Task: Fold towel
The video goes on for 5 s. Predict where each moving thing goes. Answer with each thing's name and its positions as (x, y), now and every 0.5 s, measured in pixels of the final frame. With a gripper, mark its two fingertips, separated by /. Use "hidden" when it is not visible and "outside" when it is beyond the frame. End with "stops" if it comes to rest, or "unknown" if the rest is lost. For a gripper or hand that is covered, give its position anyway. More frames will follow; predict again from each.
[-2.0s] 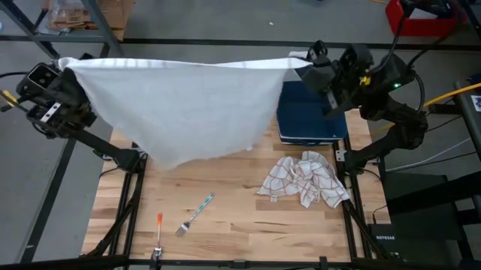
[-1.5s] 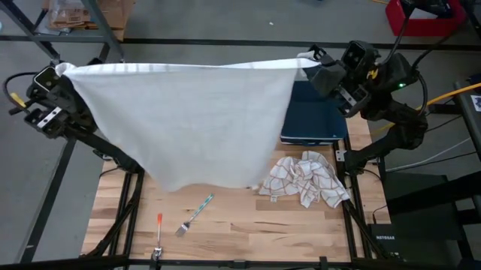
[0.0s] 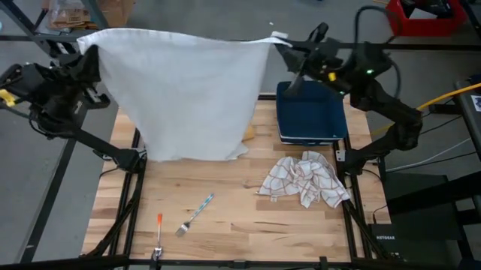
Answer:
white towel: (184, 92) (192, 99) (196, 113) (201, 143) (206, 183) (202, 198) (209, 191) (205, 164) (197, 133) (191, 102) (191, 88)
robot's left gripper: (104, 48)/(104, 48) (91, 61)/(91, 61) (58, 72)/(58, 72) (67, 123)/(67, 123) (76, 182)/(76, 182) (43, 192)/(43, 193) (51, 181)/(51, 181) (123, 143)/(123, 143) (136, 94)/(136, 94) (92, 31)/(92, 31) (104, 48)/(104, 48)
robot's right gripper: (274, 39)/(274, 38) (312, 42)/(311, 42) (315, 57)/(315, 56) (342, 102)/(342, 102) (348, 156)/(348, 156) (355, 171)/(354, 171) (354, 169)/(354, 169) (288, 148)/(288, 148) (267, 93)/(267, 92) (284, 28)/(284, 28) (277, 39)/(277, 39)

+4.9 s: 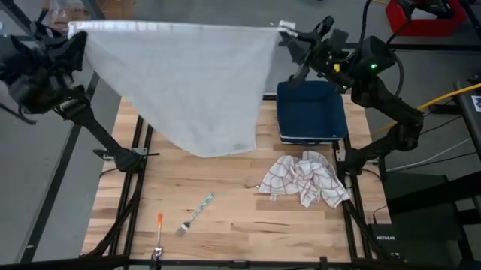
white towel: (188, 79) (203, 126) (200, 180) (204, 213) (203, 205) (201, 196) (204, 204) (205, 208) (204, 209) (204, 213) (205, 219)
robot's left gripper: (94, 35)/(94, 35) (133, 105)/(133, 105) (116, 166)/(116, 166) (124, 202)/(124, 202) (146, 178)/(146, 178) (151, 153)/(151, 153) (160, 175)/(160, 175) (161, 203)/(161, 203) (161, 223)/(161, 223) (159, 238)/(159, 238) (161, 253)/(161, 253)
robot's right gripper: (280, 28)/(281, 28) (285, 87)/(285, 87) (282, 156)/(281, 156) (271, 191)/(271, 191) (261, 166)/(261, 165) (265, 153)/(265, 153) (260, 174)/(260, 174) (262, 198)/(262, 198) (260, 217)/(260, 216) (263, 232)/(263, 232) (262, 241)/(262, 240)

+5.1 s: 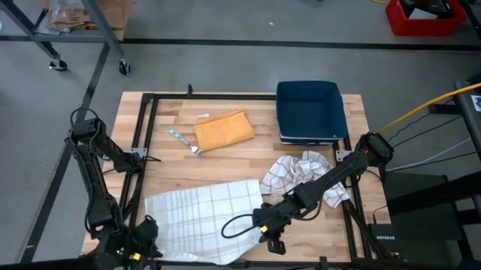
robot's left gripper: (161, 257)/(161, 257) (159, 263)/(159, 263) (161, 256)/(161, 256) (163, 234)/(163, 234) (158, 213)/(158, 213) (157, 208)/(157, 208) (154, 206)/(157, 209) (163, 195)/(166, 198) (166, 222)/(167, 225) (160, 199)/(163, 202) (165, 211)/(167, 215)
robot's right gripper: (261, 243)/(261, 243) (267, 257)/(267, 257) (266, 257)/(266, 257) (259, 229)/(259, 229) (256, 205)/(256, 205) (253, 197)/(254, 197) (253, 201)/(255, 195) (252, 204)/(254, 196) (253, 212)/(255, 204) (253, 216)/(254, 208) (253, 216)/(254, 209)

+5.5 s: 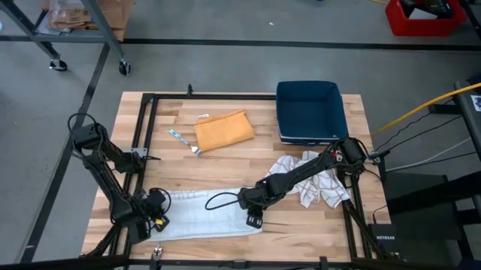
white towel: (200, 214) (203, 204) (206, 199) (206, 198) (207, 198) (208, 197) (206, 195) (202, 192) (200, 190) stops
robot's left gripper: (161, 207)/(163, 210) (169, 183)/(172, 186) (174, 160)/(177, 163) (184, 168)/(187, 171) (179, 187)/(182, 190) (175, 182)/(178, 185) (179, 169)/(182, 171) (181, 155)/(184, 158) (194, 174)/(196, 177) (186, 203)/(186, 207) (196, 216)/(195, 221)
robot's right gripper: (251, 217)/(253, 209) (246, 221)/(249, 213) (245, 233)/(247, 225) (236, 224)/(237, 215) (244, 204)/(245, 195) (243, 207)/(244, 199) (235, 222)/(236, 214) (223, 229)/(225, 222) (219, 230)/(217, 221) (229, 223)/(224, 215) (230, 223)/(225, 215)

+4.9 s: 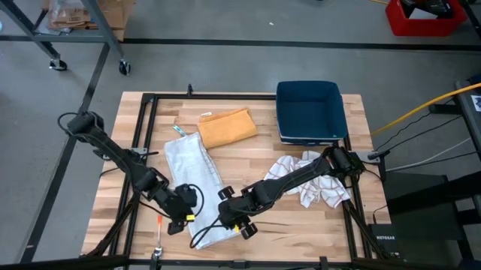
white towel: (199, 190) (199, 190) (199, 190) (199, 190) (199, 190) (199, 190) (199, 190) (197, 191) (195, 193) (193, 193) (190, 188)
teal-handled fork: (191, 185) hidden hidden hidden (191, 185) (191, 185) (191, 186) (190, 188) (188, 191) stops
robot's left gripper: (194, 216)/(194, 220) (198, 215)/(198, 219) (199, 218)/(199, 223) (204, 208)/(204, 218) (199, 228)/(191, 240) (199, 233)/(191, 244) (201, 229)/(195, 240) (195, 236)/(195, 238) (198, 242)/(198, 242) (201, 236)/(201, 236) (188, 221)/(188, 221)
robot's right gripper: (230, 223)/(225, 215) (229, 223)/(225, 215) (229, 223)/(225, 215) (229, 223)/(225, 215) (234, 224)/(228, 217) (242, 236)/(234, 231) (237, 234)/(230, 228) (235, 231)/(233, 230) (226, 229)/(226, 229) (215, 223)/(214, 222) (206, 206)/(205, 205)

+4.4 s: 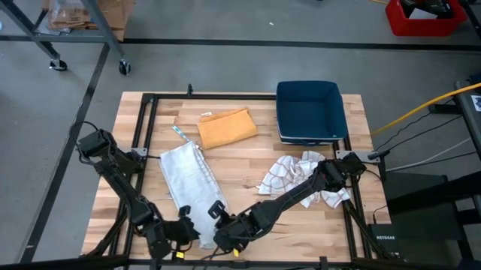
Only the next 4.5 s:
white towel: (193, 194) (190, 190) (187, 183) (186, 175) (185, 170) stops
teal-handled spoon: (188, 139) (188, 139) (188, 139) (189, 135) (191, 132) (194, 129) stops
robot's left gripper: (202, 238)/(202, 238) (192, 226)/(192, 226) (182, 207)/(182, 207) (173, 192)/(173, 192) (169, 180)/(173, 183) (163, 176)/(170, 179) (160, 170)/(166, 172) (178, 185)/(183, 188) (173, 171)/(177, 174) (167, 165)/(172, 167)
robot's right gripper: (216, 225)/(216, 225) (207, 210)/(207, 209) (201, 187)/(201, 186) (200, 176)/(200, 175) (198, 174)/(197, 168) (198, 178)/(197, 169) (199, 197)/(197, 188) (202, 198)/(199, 190) stops

